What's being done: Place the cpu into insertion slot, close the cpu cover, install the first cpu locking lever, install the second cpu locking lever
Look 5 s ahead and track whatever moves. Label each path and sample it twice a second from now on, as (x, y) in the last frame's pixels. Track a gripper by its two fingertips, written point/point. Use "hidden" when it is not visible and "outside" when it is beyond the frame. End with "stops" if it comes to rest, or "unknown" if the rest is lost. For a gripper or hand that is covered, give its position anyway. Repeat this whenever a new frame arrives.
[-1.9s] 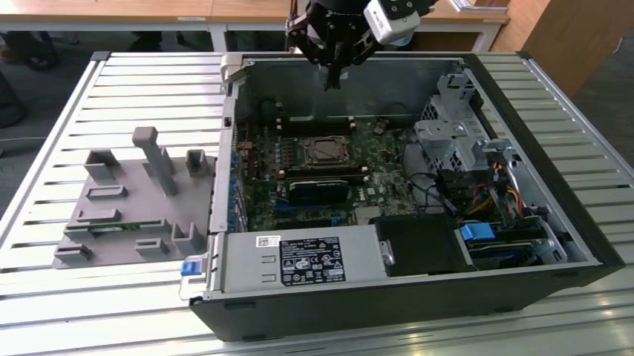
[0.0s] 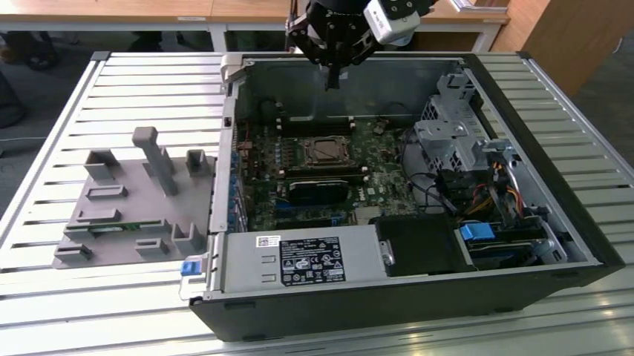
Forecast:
gripper: (332, 104)/(332, 104) (332, 104)/(332, 104) (332, 104)/(332, 104) (332, 109)/(331, 109) (332, 114)/(331, 114) (331, 118)/(331, 118) (331, 121)/(331, 121) (331, 125)/(330, 125) (331, 127)/(330, 127) (331, 131)/(330, 131) (331, 135)/(330, 135)

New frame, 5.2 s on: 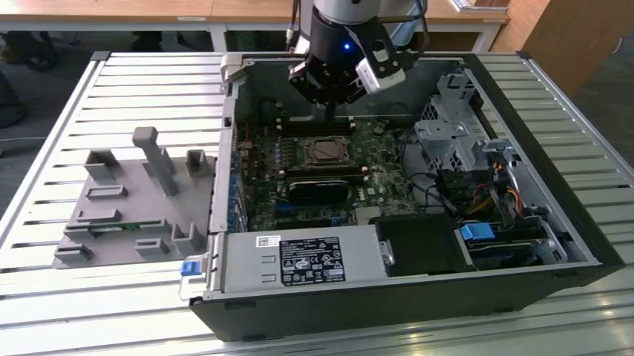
gripper: (331, 137)/(330, 137) (331, 141)/(331, 141) (331, 145)/(331, 145) (331, 147)/(330, 147) (331, 149)/(330, 149) (331, 152)/(330, 152) (331, 157)/(330, 157) (331, 161)/(330, 161) (331, 164)/(330, 164) (331, 165)/(330, 165) (325, 168)/(324, 168)

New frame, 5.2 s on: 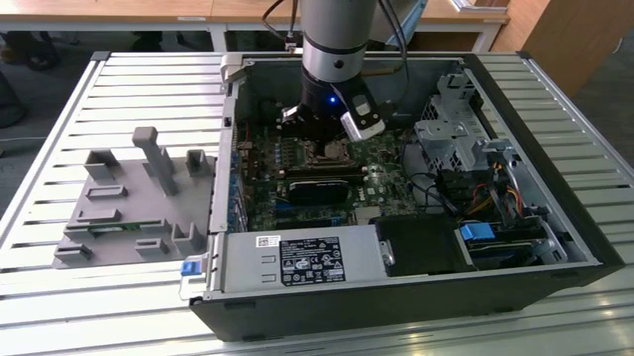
gripper: (324, 169)/(323, 169) (324, 174)/(324, 174) (316, 180)/(316, 180) stops

